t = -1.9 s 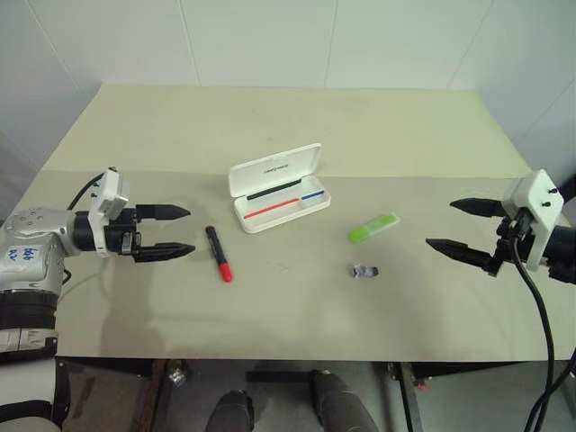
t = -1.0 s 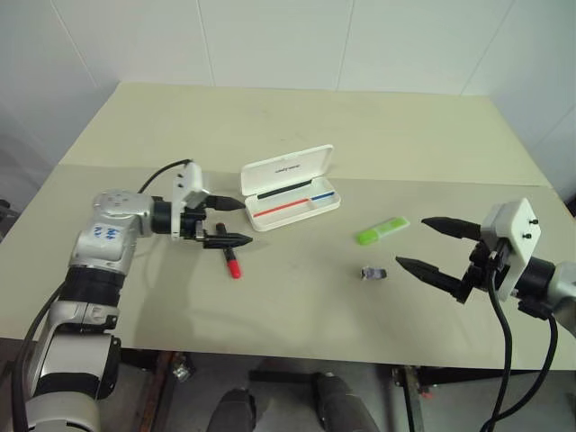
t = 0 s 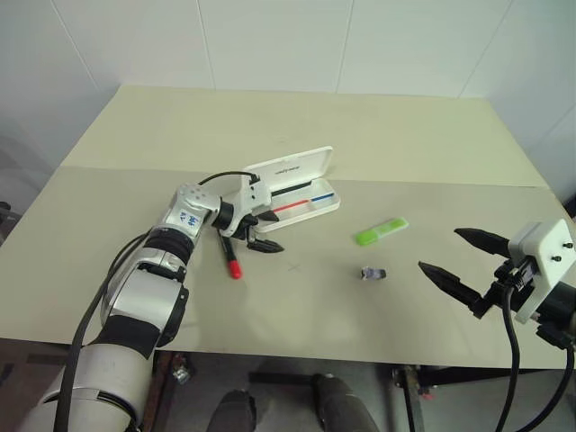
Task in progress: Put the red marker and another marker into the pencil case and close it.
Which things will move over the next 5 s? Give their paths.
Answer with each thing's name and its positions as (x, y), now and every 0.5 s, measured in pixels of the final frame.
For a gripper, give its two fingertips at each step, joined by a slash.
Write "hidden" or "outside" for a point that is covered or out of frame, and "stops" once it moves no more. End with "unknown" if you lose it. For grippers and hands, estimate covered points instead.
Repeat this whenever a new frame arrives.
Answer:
white pencil case: (291, 190) (296, 193) (284, 189) (310, 224) (309, 237) (308, 240) stops
left gripper: (279, 220)/(284, 249) (276, 223)/(279, 230) (260, 224)/(263, 231) (279, 256)/(280, 263) (276, 266)/(277, 273) (277, 267)/(275, 280) (282, 258)/(275, 294) (250, 243)/(261, 283) (207, 245)/(236, 267) (195, 239)/(229, 246) (198, 242)/(229, 249)
right gripper: (454, 229)/(418, 262) (457, 223)/(420, 256) (455, 220)/(421, 252) (451, 221)/(418, 253) (454, 226)/(420, 259) (455, 225)/(421, 258) (454, 221)/(420, 255) (444, 221)/(414, 254) (426, 213)/(403, 246) (418, 210)/(396, 244) (418, 218)/(397, 251)

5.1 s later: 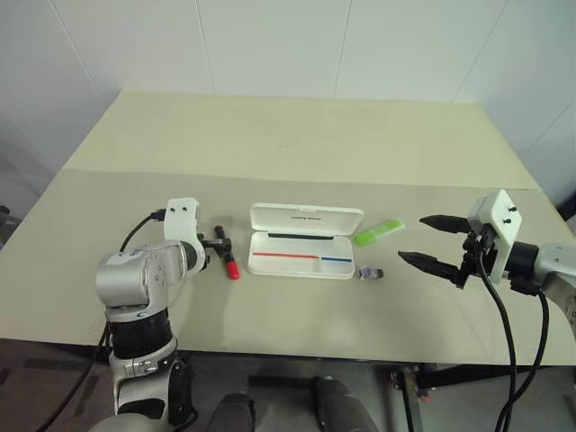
white pencil case: (304, 241) (307, 242) (298, 241) (318, 242) (310, 240) (310, 240) (310, 238) (310, 240) (310, 239) (306, 237) (305, 239)
black marker with red cap: (227, 252) (206, 258) (167, 223) (213, 170) (295, 219) (301, 239) (300, 241) (297, 248) (297, 248) (295, 246) (293, 239)
green highlighter: (379, 232) (382, 234) (373, 229) (396, 235) (387, 231) (385, 231) (386, 231) (386, 231) (385, 231) stops
small purple and black eraser: (371, 274) (373, 274) (366, 272) (386, 279) (378, 274) (377, 274) stops
left gripper: (198, 243)/(229, 250) (202, 247)/(213, 248) (165, 210)/(176, 212) (235, 148)/(242, 161) (328, 221)/(325, 233) (324, 235)/(324, 246) (324, 236)/(325, 247) (324, 242)/(325, 258) (328, 233)/(330, 271) (321, 233)/(323, 278) (317, 235)/(320, 281)
right gripper: (419, 220)/(397, 252) (424, 216)/(400, 249) (429, 215)/(405, 248) (421, 225)/(402, 267) (425, 237)/(405, 278) (436, 240)/(410, 282) (440, 238)/(411, 276) (443, 238)/(412, 274) (442, 238)/(411, 274) (438, 240)/(408, 272) (436, 234)/(407, 264)

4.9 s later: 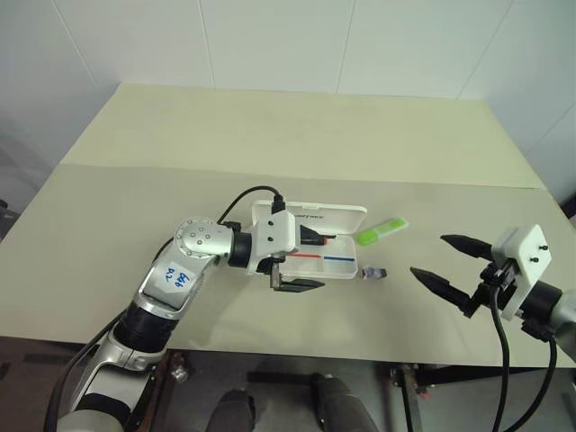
white pencil case: (306, 239) (301, 239) (295, 239) (291, 240) (284, 239) (281, 239) (278, 241) (276, 243) (280, 242) (288, 241) (289, 241)
black marker with red cap: (293, 239) (290, 239) (283, 239) (280, 239) (274, 239) (271, 239) (269, 241) (267, 242) (271, 241) (278, 240) (279, 240)
green highlighter: (383, 231) (377, 229) (371, 227) (367, 226) (361, 224) (362, 216) (367, 205) (373, 193) (382, 149) (346, 201) (316, 230)
small purple and black eraser: (374, 273) (370, 271) (364, 269) (361, 268) (355, 266) (352, 266) (350, 267) (349, 268) (353, 269) (361, 271) (362, 272)
left gripper: (324, 239)/(325, 284) (288, 221)/(298, 267) (267, 224)/(273, 276) (247, 227)/(249, 281) (239, 227)/(244, 283) (240, 226)/(245, 283) (240, 224)/(245, 280) (240, 222)/(245, 278) (235, 221)/(235, 274) (224, 223)/(222, 273) (214, 229)/(212, 277)
right gripper: (440, 237)/(409, 267) (420, 223)/(395, 253) (395, 215)/(384, 249) (368, 207)/(369, 241) (357, 210)/(360, 242) (359, 205)/(361, 233) (365, 195)/(365, 217) (371, 185)/(369, 201) (383, 139)/(376, 158) (347, 192)/(341, 212) (317, 221)/(313, 240)

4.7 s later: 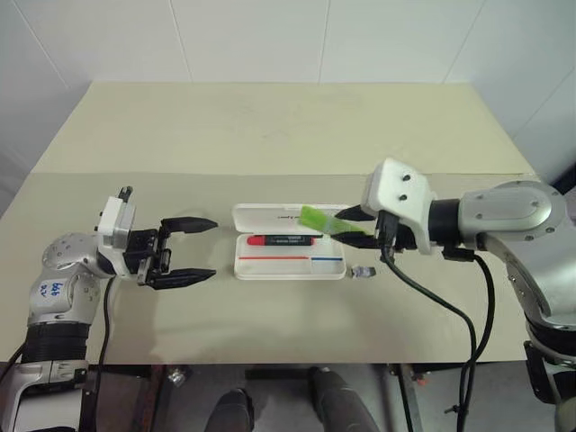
white pencil case: (290, 241) (289, 241) (289, 240) (291, 241) (293, 241) (298, 241) (303, 240) stops
black marker with red cap: (280, 240) (279, 240) (278, 240) (280, 240) (282, 240) (287, 239) (292, 239) stops
green highlighter: (333, 224) (305, 234) (278, 244) (266, 259) (268, 265) (273, 265) (278, 265) stops
small purple and black eraser: (363, 272) (362, 272) (361, 272) (364, 272) (365, 272) (369, 273) (374, 274) (375, 274) (377, 274) (374, 270) (339, 255)
left gripper: (218, 224)/(217, 272) (211, 232)/(209, 281) (206, 239)/(203, 288) (204, 239)/(202, 290) (206, 237)/(204, 288) (218, 232)/(215, 282) (230, 227)/(226, 276) (238, 230)/(233, 280) (244, 235)/(237, 288) (248, 238)/(240, 292) (249, 236)/(241, 289)
right gripper: (334, 215)/(329, 236) (305, 225)/(302, 243) (278, 237)/(276, 253) (265, 252)/(263, 267) (276, 257)/(275, 275) (322, 257)/(320, 287) (368, 257)/(365, 298) (379, 258)/(376, 293) (375, 263)/(373, 285) (369, 261)/(367, 275) (334, 247)/(333, 261)

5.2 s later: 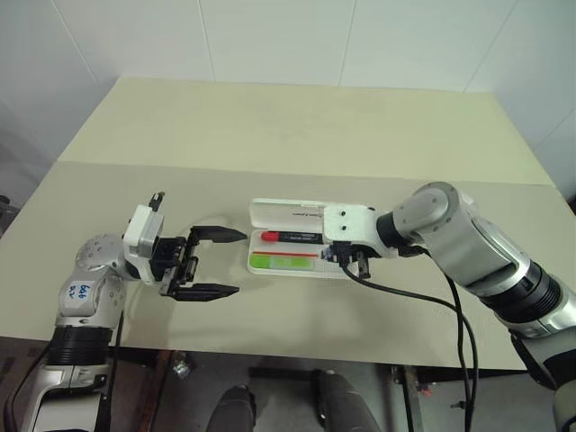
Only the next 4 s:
white pencil case: (306, 239) (305, 239) (306, 239) (311, 239) (311, 240) (311, 241) (311, 249) (309, 253) (307, 254)
small purple and black eraser: (332, 254) (334, 261) (336, 267) (340, 269) (340, 269) (340, 269) (340, 268) hidden hidden
left gripper: (248, 237)/(239, 289) (245, 237)/(238, 290) (242, 232)/(236, 285) (229, 182)/(233, 227) (248, 188)/(250, 216) (267, 194)/(268, 205) (275, 214)/(275, 218) (275, 237)/(273, 241) (274, 246)/(272, 250)
right gripper: (328, 246)/(326, 260) (334, 241)/(332, 271) (337, 240)/(338, 285) (373, 212)/(362, 261) (400, 212)/(383, 259) (427, 212)/(404, 257) (437, 215)/(414, 261) (442, 207)/(422, 256) (455, 190)/(439, 242)

